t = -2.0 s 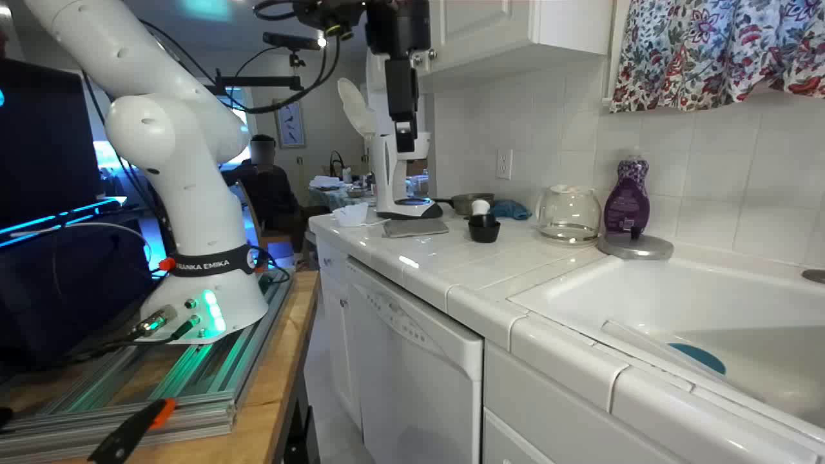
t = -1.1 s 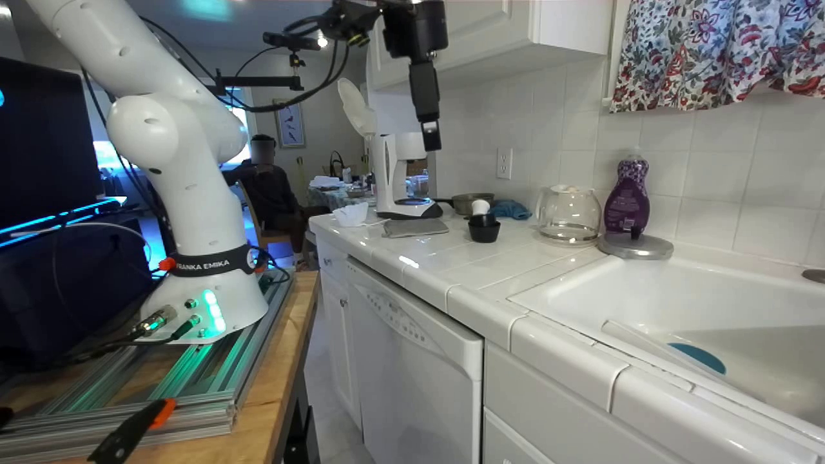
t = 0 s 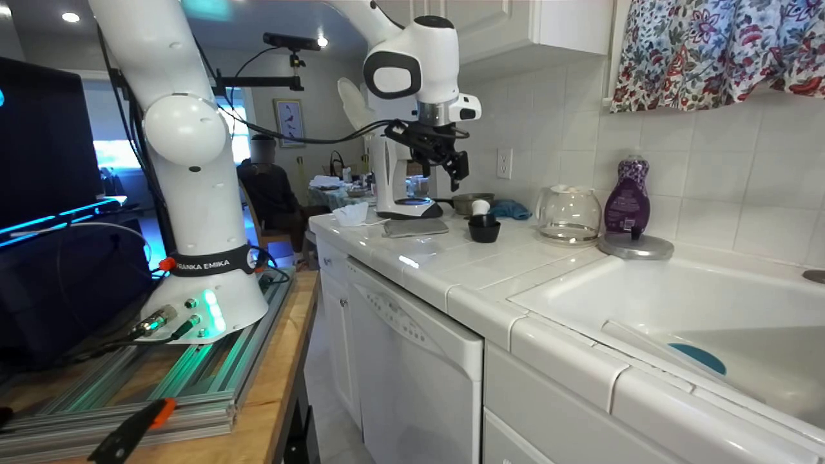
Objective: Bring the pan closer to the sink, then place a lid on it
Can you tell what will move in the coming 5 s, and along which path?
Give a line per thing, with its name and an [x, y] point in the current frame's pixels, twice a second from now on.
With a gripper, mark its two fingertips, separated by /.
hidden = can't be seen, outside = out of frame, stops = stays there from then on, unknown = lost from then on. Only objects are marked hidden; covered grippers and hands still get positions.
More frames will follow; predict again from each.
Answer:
small steel saucepan: [472, 204] [472, 204] [472, 204] [472, 204] [472, 204] [472, 204] [472, 204] [472, 203] [470, 200] [472, 195] [473, 185]
gripper: [454, 190]/[428, 177] [456, 190]/[430, 177] [458, 186]/[433, 174] [471, 188]/[447, 178] [489, 196]/[467, 187] [491, 202]/[470, 194] [490, 199]/[473, 193] [489, 203]/[483, 200] [491, 197]/[489, 197] [495, 195]/[493, 194] [493, 186]/[492, 186]

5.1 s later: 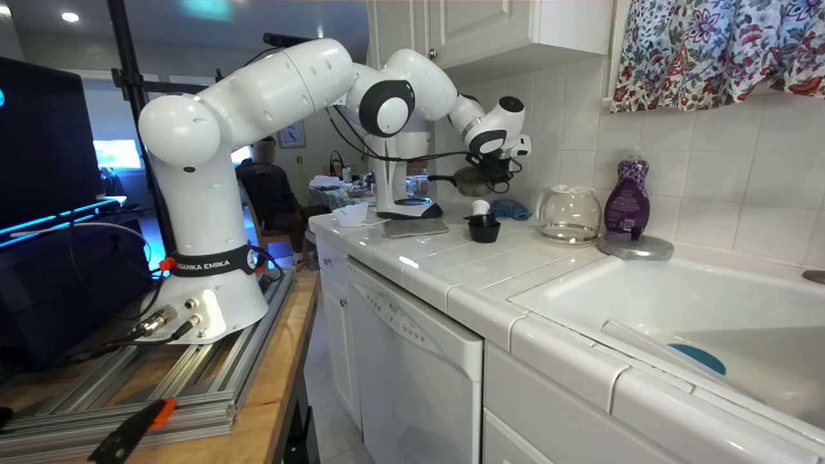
small steel saucepan: [473, 182] [481, 179] [482, 169] [471, 160] [463, 159] [472, 154] [487, 156] [491, 186] [496, 215] [495, 227] [493, 232]
gripper: [494, 184]/[493, 183] [502, 180]/[501, 179] [502, 172]/[501, 171] [488, 162]/[487, 161] [472, 162]/[471, 161] [479, 160]/[478, 159] [492, 139]/[491, 138] [494, 171]/[493, 169] [493, 224]/[493, 222] [495, 238]/[495, 236] [496, 234]/[496, 233]

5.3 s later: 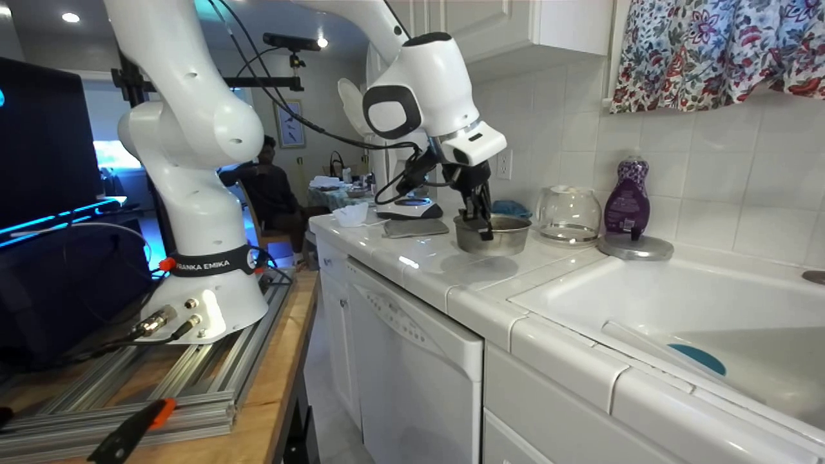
small steel saucepan: [491, 235] [497, 241] [502, 233] [509, 231] [516, 231] [520, 227] [524, 234] [536, 242] [552, 242] [551, 249] [541, 248]
gripper: [488, 239]/[489, 237] [498, 242]/[498, 241] [506, 232]/[506, 231] [507, 235]/[507, 233] [506, 234]/[507, 233] [504, 231]/[505, 229] [507, 239]/[508, 238] [520, 244]/[521, 242] [542, 244]/[543, 243] [545, 254]/[545, 252] [533, 254]/[533, 252]

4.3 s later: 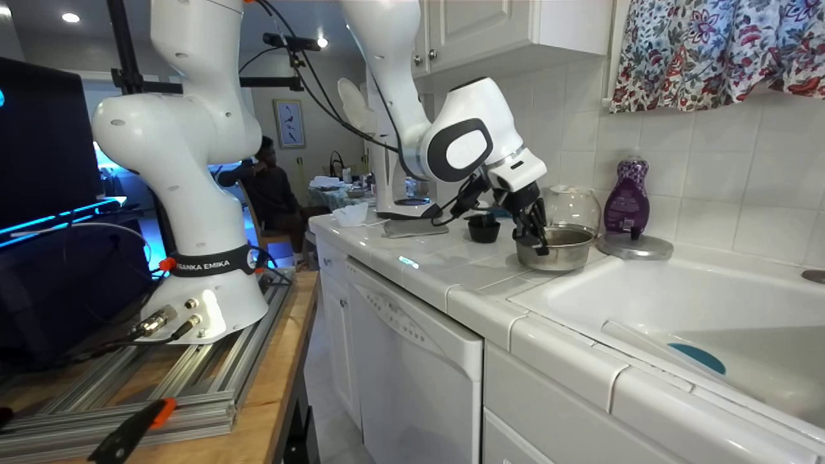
small steel saucepan: [554, 249] [545, 250] [532, 244] stops
gripper: [544, 254]/[544, 252] [537, 255]/[537, 254] [526, 250]/[526, 247] [528, 251]/[533, 236] [543, 232]/[537, 216] [544, 226]/[535, 214] [561, 207]/[544, 193] [659, 218]/[619, 207] [685, 225]/[643, 213] stops

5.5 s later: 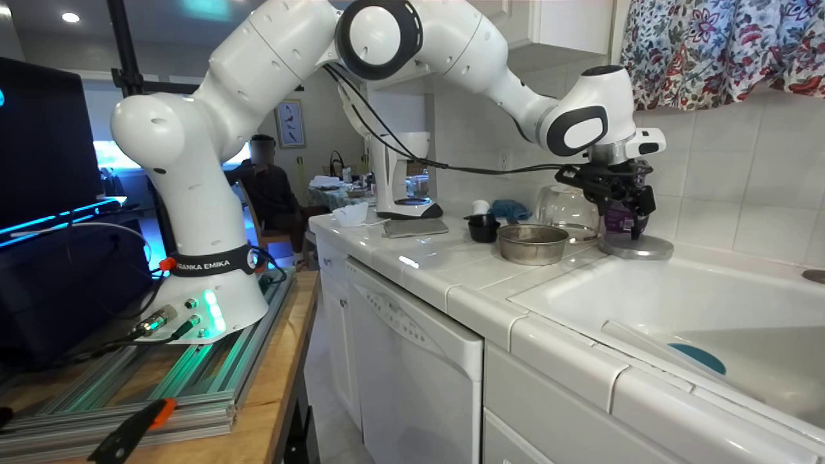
steel lid with black knob: [634, 245] [634, 245] [634, 245] [634, 245] [634, 245] [642, 241] [657, 232] [673, 223] [692, 217] [716, 211] [724, 206]
gripper: [639, 227]/[605, 216] [656, 230]/[620, 222] [665, 236]/[629, 227] [662, 232]/[626, 223] [651, 232]/[627, 226] [642, 235]/[633, 232] [650, 232]/[640, 230] [681, 219]/[670, 217] [697, 197]/[688, 195] [722, 202]/[716, 200] [726, 186]/[721, 184]

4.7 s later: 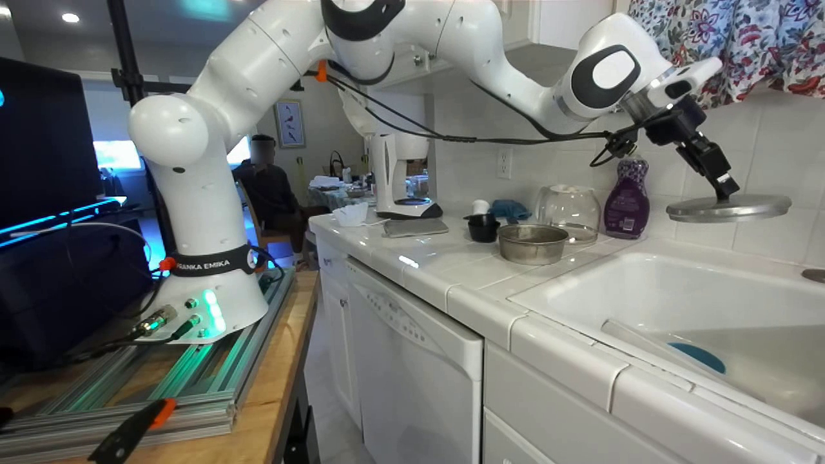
steel lid with black knob: [728, 208] [721, 204] [713, 201] [670, 206] [605, 206] [564, 209] [551, 212] [544, 212] [538, 212] [531, 215] [531, 223]
gripper: [732, 192]/[727, 190] [725, 187]/[720, 185] [722, 184]/[716, 182] [681, 188]/[677, 185] [599, 197]/[596, 193] [565, 195]/[561, 192] [558, 202]/[554, 200] [558, 202]/[554, 200] [544, 201]/[540, 200] [535, 201]/[531, 201] [534, 211]/[530, 210]

